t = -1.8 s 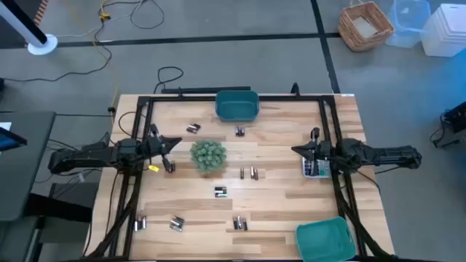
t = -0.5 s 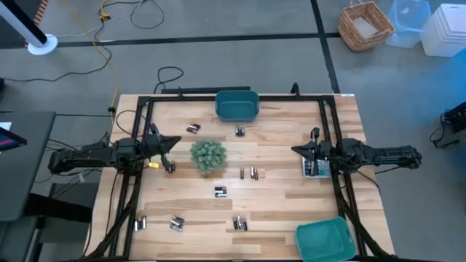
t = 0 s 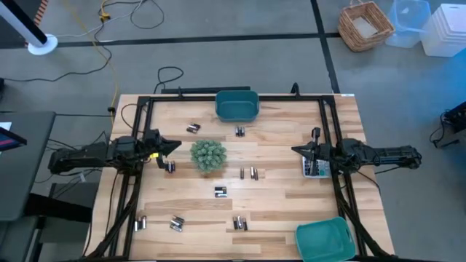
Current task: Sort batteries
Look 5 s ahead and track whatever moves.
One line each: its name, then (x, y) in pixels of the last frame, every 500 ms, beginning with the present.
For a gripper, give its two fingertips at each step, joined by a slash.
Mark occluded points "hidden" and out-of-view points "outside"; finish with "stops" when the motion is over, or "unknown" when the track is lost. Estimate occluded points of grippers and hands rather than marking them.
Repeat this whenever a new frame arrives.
robot's left gripper: (182, 143)/(182, 143) (178, 144)/(179, 148) (177, 146)/(179, 150) (165, 154)/(170, 159) (162, 161)/(168, 164) (161, 158)/(167, 160) (161, 159)/(167, 161) (165, 159)/(170, 164) (169, 160)/(172, 167) (168, 159)/(168, 171) (165, 159)/(165, 172)
robot's right gripper: (291, 149)/(292, 148) (294, 146)/(294, 145) (305, 138)/(305, 136) (305, 138)/(305, 136) (303, 139)/(303, 137) stops

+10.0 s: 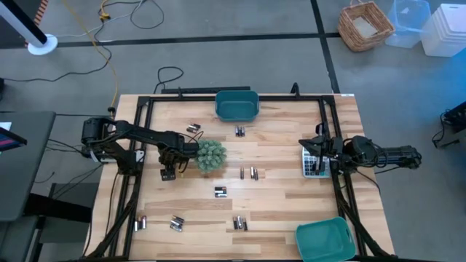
black battery: hidden hidden hidden hidden hidden hidden hidden (179, 148) (197, 136) (213, 120) (223, 109)
robot's left gripper: (166, 162)/(167, 173) (166, 163)/(167, 173) (165, 163)/(167, 173) (162, 163)/(164, 172) (161, 161)/(163, 171) (162, 159)/(164, 168) (168, 153)/(171, 162) (177, 145)/(179, 155) (200, 128)/(202, 138) (216, 114)/(218, 123) (225, 101)/(228, 109)

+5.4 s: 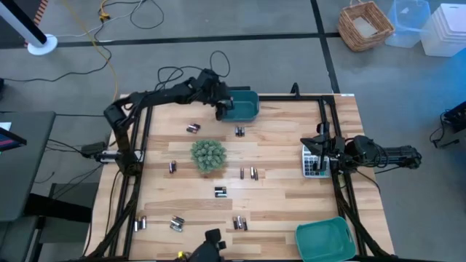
robot's left gripper: (233, 99)/(234, 108) (233, 98)/(236, 108) (228, 99)/(231, 109) (215, 101)/(218, 113) (205, 92)/(210, 104) (207, 80)/(214, 91) (209, 69)/(214, 81) (209, 61)/(214, 72) (196, 57)/(205, 63) (192, 62)/(201, 68) (188, 58)/(199, 64)
robot's right gripper: (301, 140)/(301, 139) (300, 140)/(301, 139) (299, 141)/(299, 140) (297, 143)/(297, 141) (310, 119)/(310, 117) (304, 107)/(305, 106) (281, 97)/(282, 96) (275, 74)/(276, 73) (274, 64)/(275, 63) (271, 71)/(271, 71) (271, 62)/(272, 61)

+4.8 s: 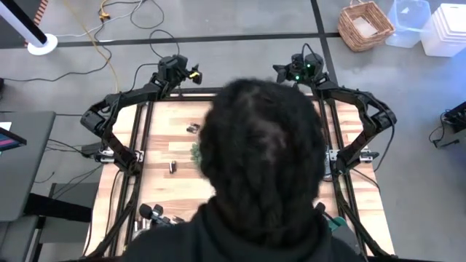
robot's left gripper: (188, 59)/(199, 64) (196, 61)/(205, 67) (207, 77)/(213, 85) (201, 113)/(205, 122) (206, 131)/(208, 141) (207, 136)/(210, 146) stops
robot's right gripper: (272, 65)/(273, 65) (262, 70)/(262, 70) (264, 119)/(264, 118) (262, 165)/(261, 163) (255, 183)/(252, 171) (253, 179)/(252, 165) (251, 179)/(251, 165) stops

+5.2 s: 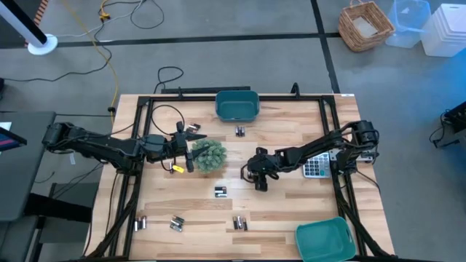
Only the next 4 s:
silver battery: hidden hidden (249, 173) (254, 174) (267, 182) (293, 208) (320, 235) stops
robot's right gripper: (248, 178)/(249, 167) (248, 178)/(249, 168) (248, 177)/(248, 168) (251, 177)/(250, 167) (270, 190)/(267, 178) (298, 217)/(290, 206) (332, 246)/(321, 236) (330, 248)/(320, 235) (326, 247)/(319, 233)

